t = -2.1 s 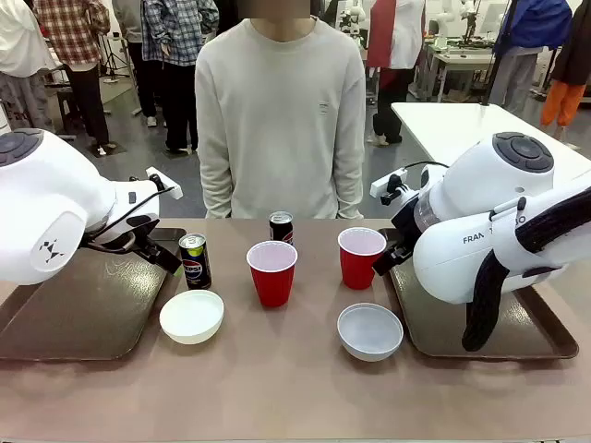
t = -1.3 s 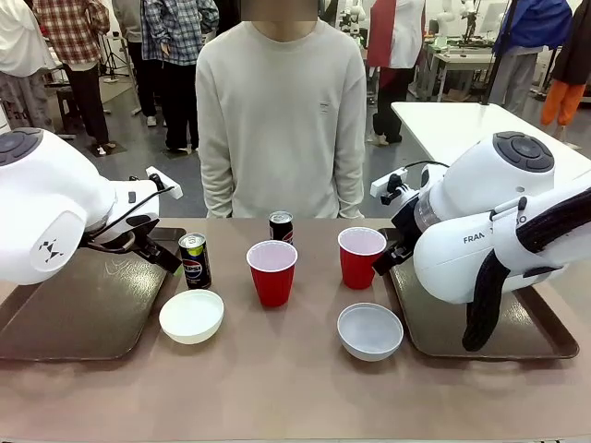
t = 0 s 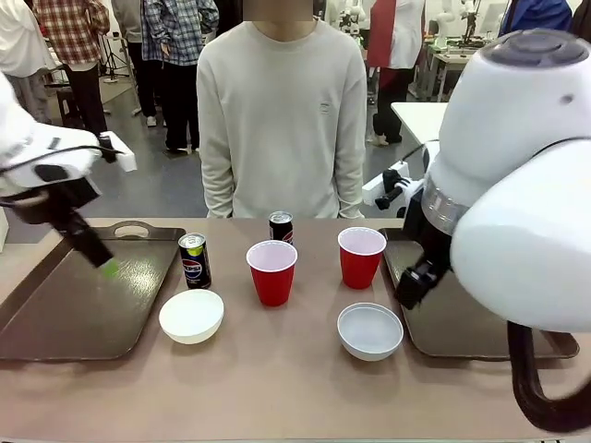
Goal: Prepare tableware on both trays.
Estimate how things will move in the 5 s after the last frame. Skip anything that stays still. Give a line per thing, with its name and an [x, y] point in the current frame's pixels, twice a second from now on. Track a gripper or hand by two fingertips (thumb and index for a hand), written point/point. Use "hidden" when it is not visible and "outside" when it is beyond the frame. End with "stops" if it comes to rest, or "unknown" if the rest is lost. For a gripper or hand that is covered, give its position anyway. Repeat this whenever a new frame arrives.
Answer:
red plastic cup: [272, 271] [272, 271] [272, 271] [272, 271] [272, 271] [272, 271] [272, 271] [272, 271] [276, 261] [276, 124] [328, 121]
hand on the right: outside outside outside outside outside outside [320, 215]/[327, 232] [291, 241]/[305, 273] [272, 255]/[287, 276] [298, 133]/[259, 143] [336, 121]/[326, 134]
robot's left gripper: [118, 268]/[92, 241] [100, 269]/[76, 243] [102, 226]/[98, 239] [42, 209]/[50, 237] [15, 218]/[14, 244] outside outside outside outside [36, 244]/[12, 249] [132, 279]/[99, 260]
robot's right gripper: [446, 265]/[408, 300] [451, 273]/[410, 304] [438, 209]/[409, 199] [483, 265]/[459, 246] [556, 274]/[530, 253] [582, 266]/[557, 244] [586, 265]/[562, 242] [586, 265]/[561, 242] [585, 265]/[559, 243] [555, 281]/[516, 272] [554, 280]/[516, 271]

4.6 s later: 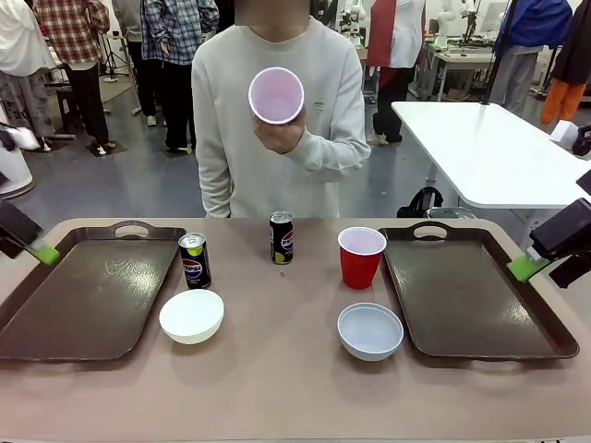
red plastic cup: [276, 97] [341, 127] [402, 161] [446, 216] [472, 248] stops
black Pepsi can: [195, 261] [195, 261] [195, 261] [195, 261] [195, 261] [195, 261] [195, 261] [195, 261] [213, 227] [236, 184] [267, 126]
white bowl: [191, 317] [191, 317] [191, 317] [191, 317] [191, 317] [191, 317] [180, 313] [161, 308] [131, 300] [99, 293] [81, 287]
hand on the left: outside outside outside outside outside outside outside [197, 205]/[193, 214] [211, 185]/[219, 197] [228, 160]/[251, 176] [254, 113]/[287, 130]
hand on the right: [303, 109]/[254, 116] [344, 124]/[344, 138] [384, 143]/[419, 159] [419, 173]/[439, 178] [440, 191]/[451, 190] outside outside outside outside outside outside
robot's left gripper: [49, 257]/[20, 254] [148, 285]/[115, 265] [177, 295]/[141, 283] [174, 300]/[138, 285] [183, 311]/[156, 299] [184, 317]/[168, 309] [178, 310]/[173, 307] [152, 304]/[151, 303] [55, 279]/[53, 279] stops

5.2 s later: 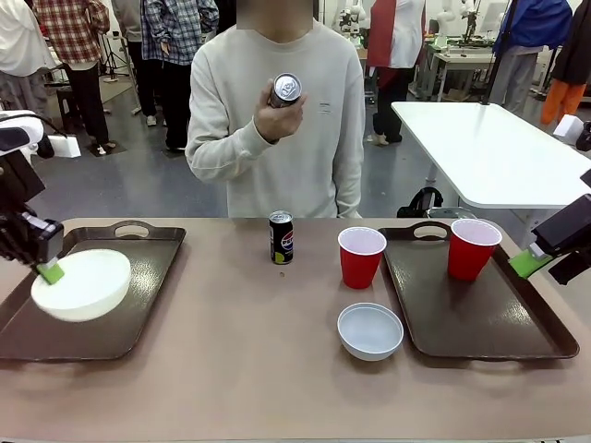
black Pepsi can: [284, 93] [243, 149] [114, 243] [115, 245] stops
white bowl: [81, 285] [130, 270] [18, 348] [39, 321] [59, 293] [84, 294] [95, 300] [90, 308] stops
hand on the left: [271, 81]/[304, 96] [224, 140]/[258, 155] [130, 240]/[94, 242] outside outside outside outside outside outside outside outside
robot's left gripper: [57, 278]/[55, 278] [103, 267]/[101, 267] outside outside [24, 278]/[22, 278] [58, 292]/[56, 291] [70, 298]/[68, 297] [78, 299]/[61, 297] [84, 276]/[44, 280] [72, 226]/[54, 265] [40, 187]/[38, 245]

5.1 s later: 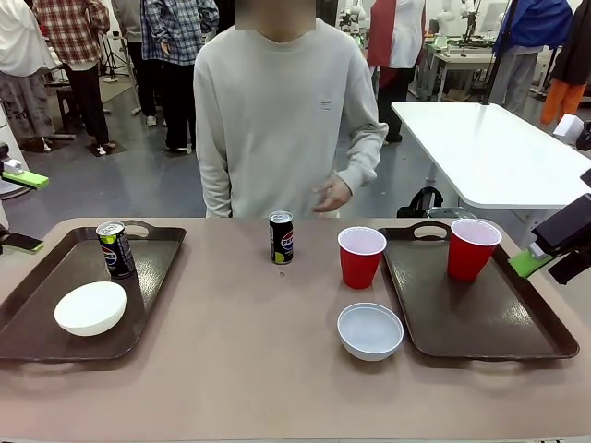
black Pepsi can: [282, 237] [282, 237] [279, 196] [274, 126] [297, 124] [338, 167] [378, 209] [419, 252] [419, 252] [419, 252] hidden
hand on the right: [313, 191]/[314, 209] [281, 222]/[288, 233] [274, 191]/[270, 199] [283, 119]/[258, 125] [306, 112]/[282, 117] [338, 149]/[329, 151] [369, 186]/[377, 186] [401, 222]/[425, 221] outside outside outside
robot's right gripper: [554, 278]/[516, 270] [553, 278]/[515, 270] [472, 262]/[421, 278] [431, 249]/[380, 261] [447, 240]/[395, 249] [461, 290]/[407, 297] [470, 299]/[414, 308] [470, 299]/[414, 308] [490, 313]/[430, 324] [464, 300]/[408, 308] [427, 303]/[375, 303]

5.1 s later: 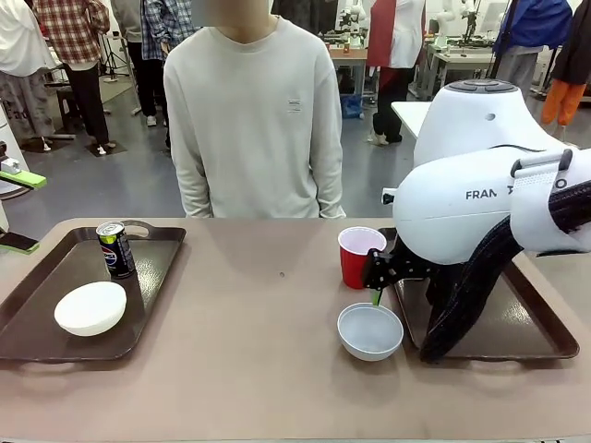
red plastic cup: [361, 257] [361, 257] [361, 257] [361, 257] [353, 247] [306, 193] [247, 132] [223, 169] [172, 207] [141, 230] [141, 230]
pale grey-blue bowl: [370, 331] [370, 331] [370, 331] [370, 331] [370, 331] [370, 331] [370, 331] [370, 331] [366, 332] [365, 333] [385, 314]
hand on the left: outside outside [232, 204]/[227, 214] [294, 226]/[296, 245] [335, 236]/[345, 263] [286, 192]/[313, 214] [227, 145]/[271, 150] [206, 176]/[235, 192] [182, 208]/[174, 210] [167, 227]/[137, 221] outside
robot's right gripper: [427, 302]/[375, 301] [416, 308]/[368, 308] [407, 319]/[361, 317] [408, 314]/[367, 312] [447, 339]/[400, 350] [480, 334]/[425, 344] [449, 324]/[401, 326] [417, 324]/[378, 322] [388, 334]/[387, 334] [390, 334]/[388, 333] [407, 319]/[405, 319]

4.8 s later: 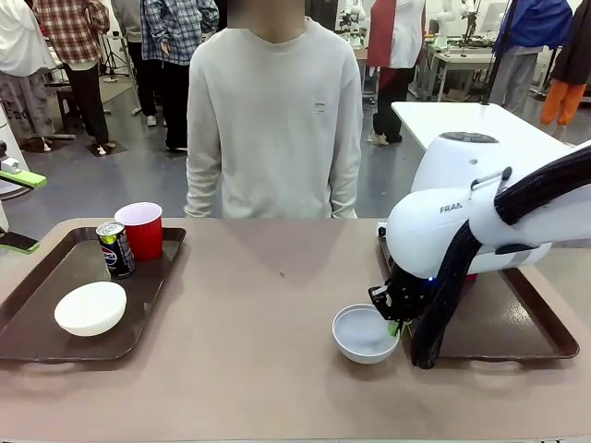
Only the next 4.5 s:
pale grey-blue bowl: [366, 333] [415, 285] [426, 291] [438, 297] [445, 300] stops
robot's right gripper: [394, 333]/[392, 333] [445, 286]/[443, 286] [483, 293]/[481, 293] [477, 296]/[475, 296] [488, 295]/[452, 298] [496, 289]/[464, 292] [477, 298]/[446, 288] [468, 279]/[452, 228] [475, 269]/[459, 215] [471, 273]/[455, 220]

